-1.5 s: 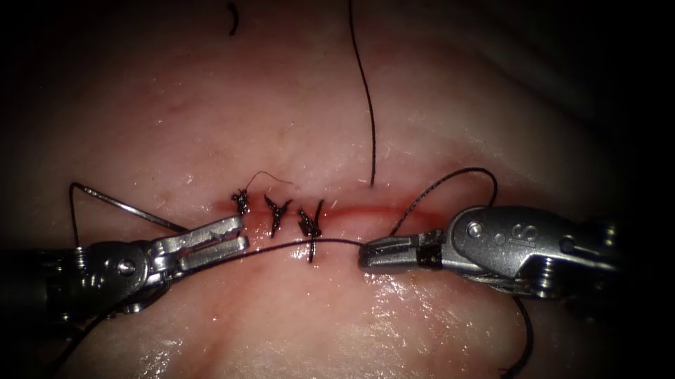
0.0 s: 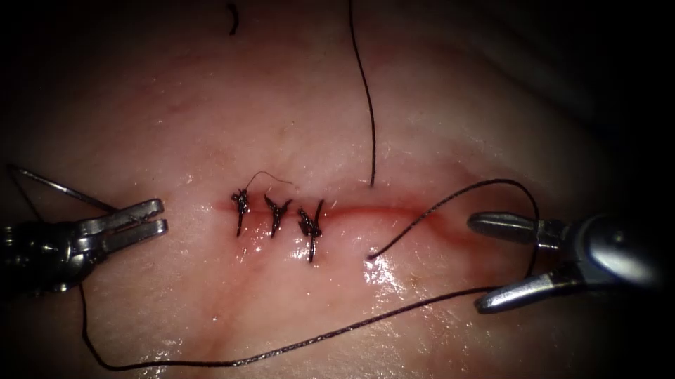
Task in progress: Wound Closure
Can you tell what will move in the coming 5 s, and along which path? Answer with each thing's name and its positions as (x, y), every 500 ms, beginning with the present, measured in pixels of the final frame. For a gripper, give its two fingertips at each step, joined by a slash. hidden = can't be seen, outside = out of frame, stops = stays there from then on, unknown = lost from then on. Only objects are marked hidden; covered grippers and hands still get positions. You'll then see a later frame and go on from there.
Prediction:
black suture thread: (390, 247) (396, 246) (401, 244) (402, 245) (403, 245) (403, 245) (401, 247) (388, 257) (364, 274) (360, 278) (356, 281)
metal suture needle: (70, 191) (73, 195) (77, 199) (80, 204) (82, 208) (84, 212) (86, 212) (92, 212) (118, 208) stops
left gripper: (161, 204)/(167, 225) (166, 210)/(171, 231) (170, 215)/(175, 236) (171, 221)/(176, 242) (172, 227)/(177, 247) (172, 232)/(177, 252) (174, 234)/(179, 254) (182, 230)/(188, 251) (216, 226)/(221, 247) (216, 231)/(221, 251) (216, 235)/(221, 255)
right gripper: (468, 221)/(477, 305) (504, 217)/(512, 292) (540, 213)/(546, 279) (488, 219)/(490, 284) (436, 225)/(433, 288) (409, 228)/(407, 292) (378, 232)/(376, 281) (372, 255)/(372, 264) (331, 337)/(331, 350) outside outside

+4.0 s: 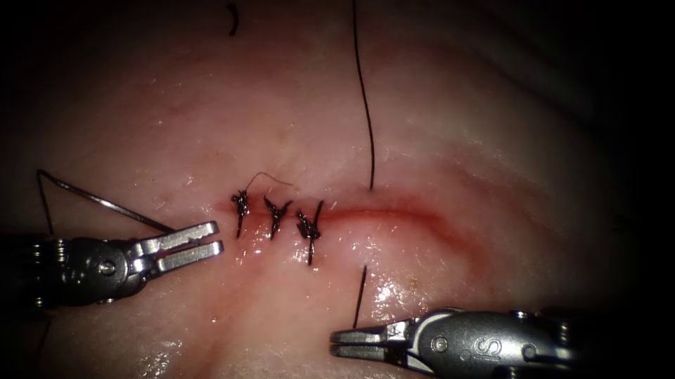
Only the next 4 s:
metal suture needle: (118, 208) (118, 211) (117, 213) (116, 215) (115, 218) (114, 220) (115, 224) (116, 228) (117, 232)
left gripper: (216, 226)/(221, 247) (216, 231)/(221, 251) (216, 235)/(221, 255) (214, 238)/(219, 257) (211, 240)/(217, 259) (210, 243)/(216, 262) (211, 248)/(217, 267) (213, 253)/(218, 273) (215, 257)/(220, 277)
right gripper: (331, 337)/(331, 350) outside outside outside outside outside outside (413, 222)/(404, 291) (382, 228)/(376, 295)

